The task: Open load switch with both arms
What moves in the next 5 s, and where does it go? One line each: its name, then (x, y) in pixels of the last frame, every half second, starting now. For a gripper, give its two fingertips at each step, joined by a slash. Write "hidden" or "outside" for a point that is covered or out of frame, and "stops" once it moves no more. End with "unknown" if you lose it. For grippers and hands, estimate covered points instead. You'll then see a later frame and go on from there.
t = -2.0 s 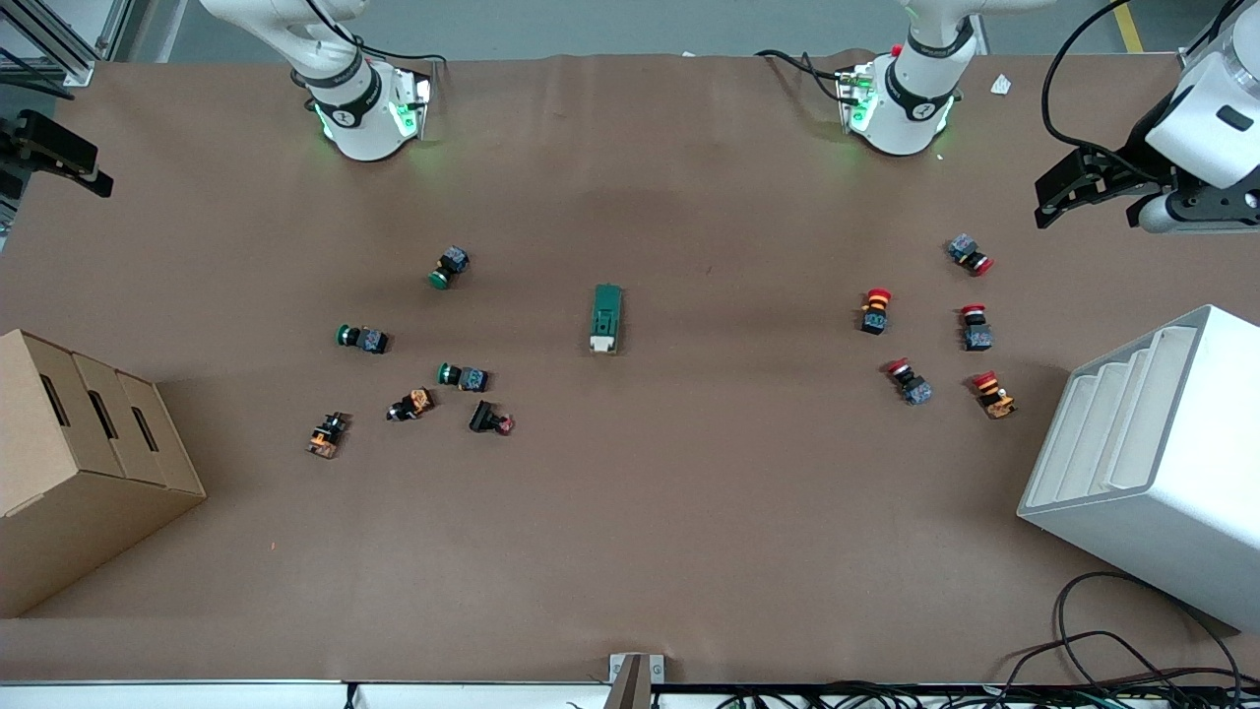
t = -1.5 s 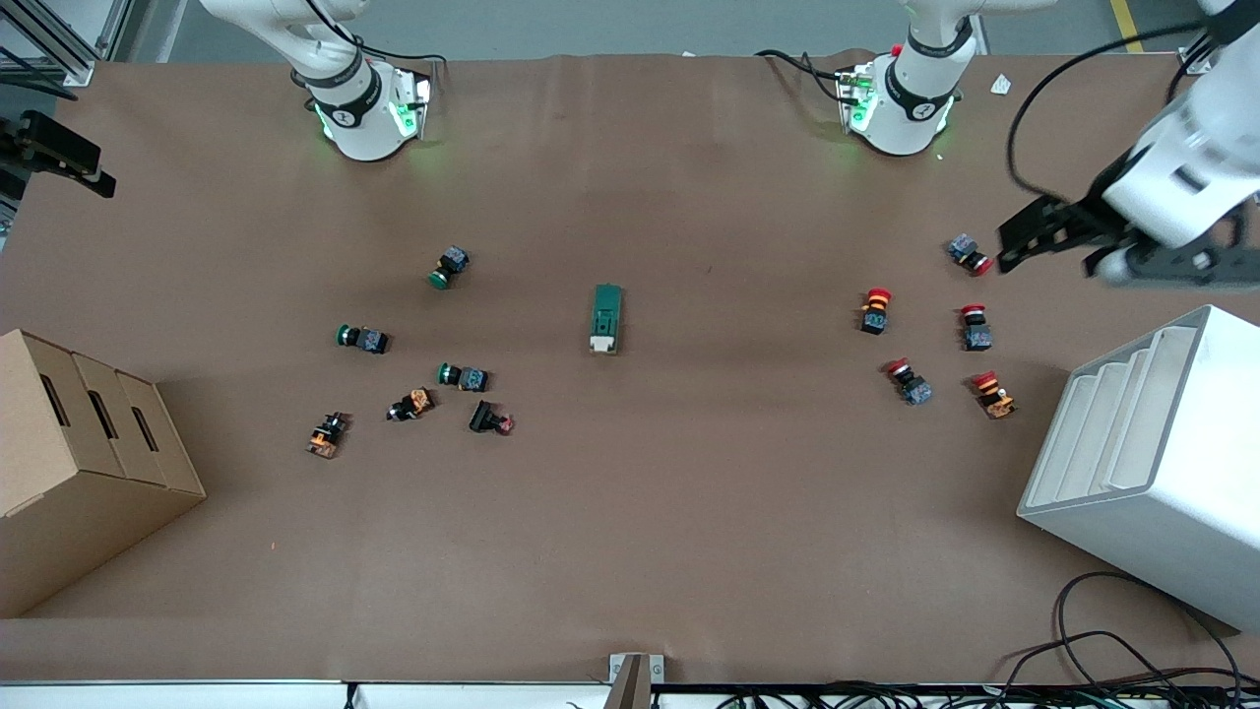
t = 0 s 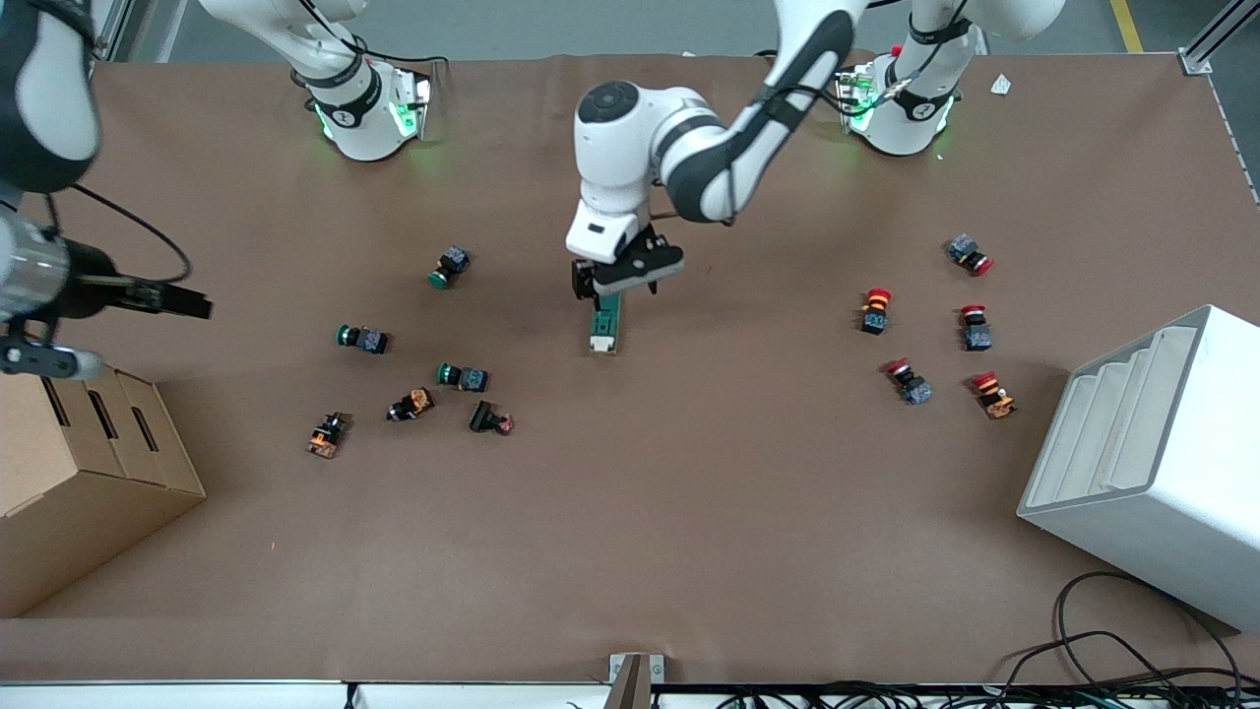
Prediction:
robot's left gripper: (598, 306)/(649, 290) (581, 280)/(629, 273) (586, 274)/(633, 273) (590, 273)/(635, 276) (591, 278)/(637, 281) stops
robot's right gripper: (140, 300)/(210, 310) (296, 308)/(351, 343) (426, 318)/(458, 371) (506, 325)/(523, 380) (566, 329)/(572, 381) (590, 321)/(595, 371) (594, 299)/(600, 349) (595, 279)/(604, 330) (597, 261)/(607, 312) (595, 253)/(606, 304) (594, 248)/(605, 298)

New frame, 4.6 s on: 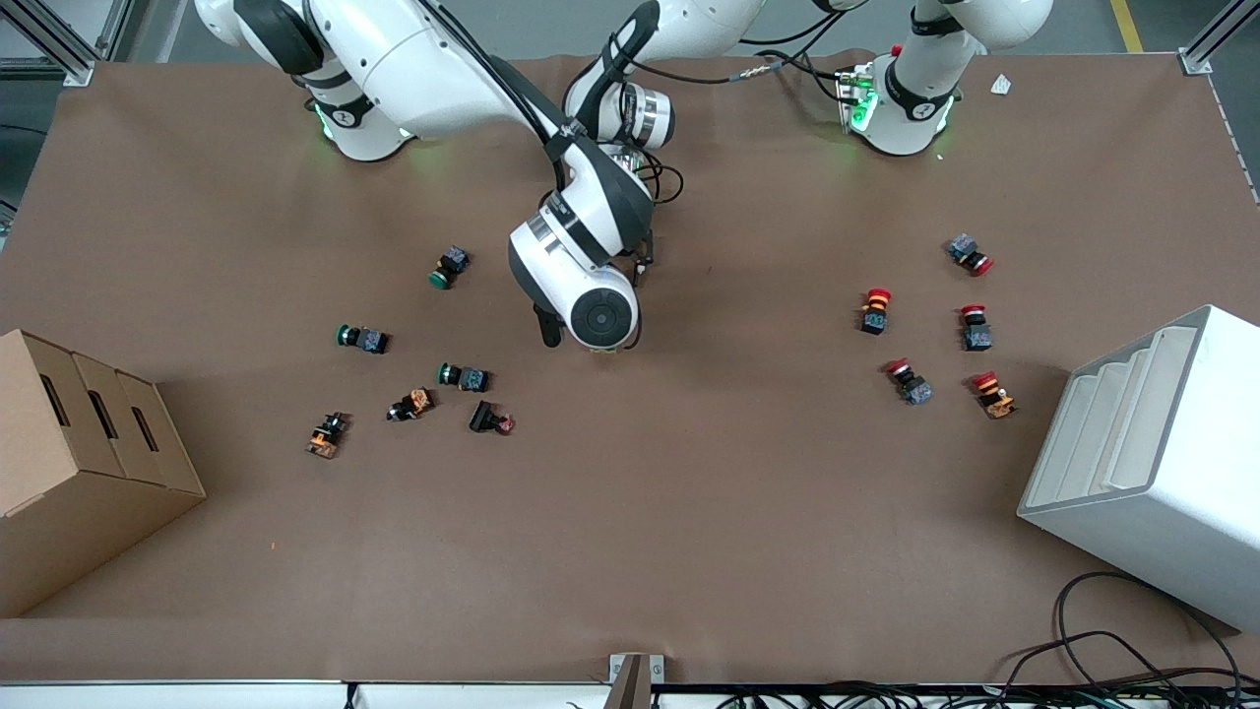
robot's left gripper: (587, 283)/(633, 287) (587, 283)/(633, 286) (588, 283)/(634, 286) (588, 283)/(634, 286) (587, 283)/(633, 286) (587, 283)/(633, 286) (587, 282)/(633, 285) (586, 273)/(632, 269) (568, 268)/(615, 258) (596, 300)/(648, 280) (680, 343)/(737, 315)
robot's right gripper: (595, 252)/(606, 303) (594, 247)/(605, 297) (595, 244)/(606, 293) (595, 244)/(606, 293) (594, 244)/(606, 293) (591, 250)/(604, 299) (521, 304)/(554, 350) (371, 349)/(427, 377) (196, 366)/(264, 370) (110, 367)/(185, 365) (97, 356)/(173, 353)

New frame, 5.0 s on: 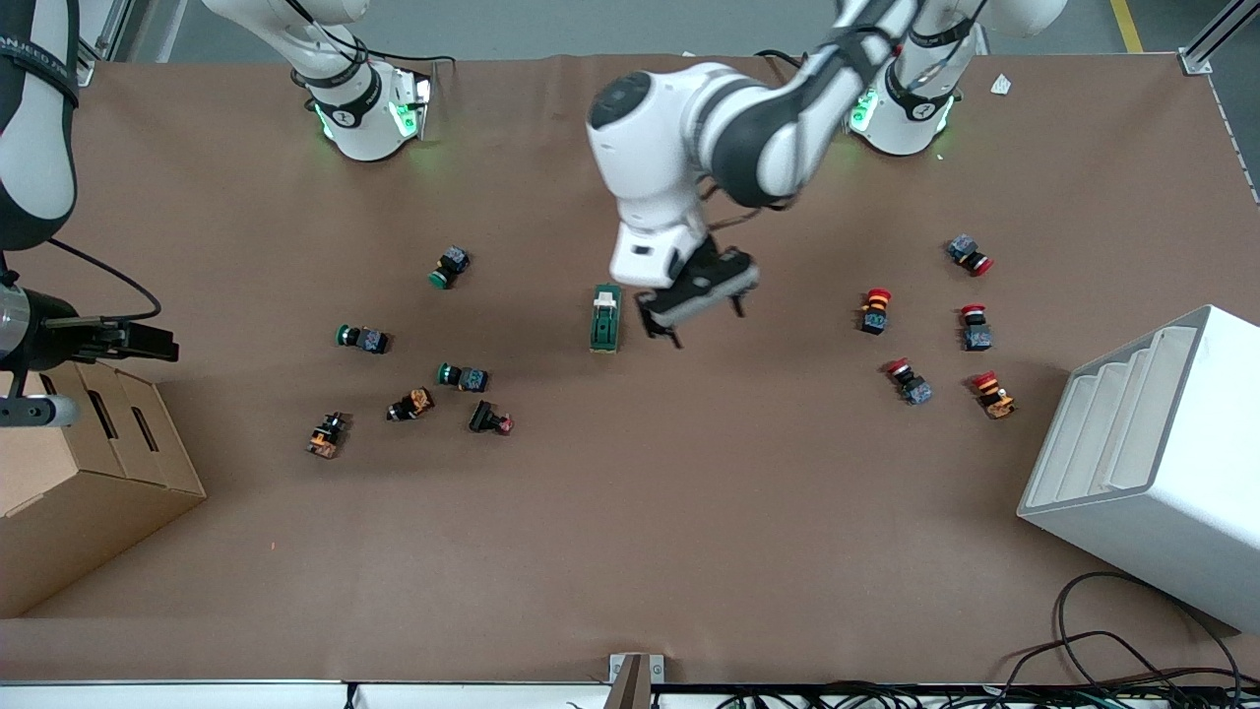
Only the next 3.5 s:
robot's left gripper: (675, 342)/(732, 314) (845, 398)/(911, 366) (995, 392)/(1076, 371) (1098, 310)/(1186, 302) (1102, 228)/(1194, 226) (1073, 207)/(1161, 208) (1066, 211)/(1151, 207) (1058, 210)/(1141, 209)
robot's right gripper: (97, 357)/(173, 354) (104, 334)/(182, 329) (95, 312)/(175, 307) (76, 297)/(158, 293) (74, 278)/(156, 274) (51, 241)/(137, 239) (40, 226)/(127, 224) (23, 203)/(110, 202)

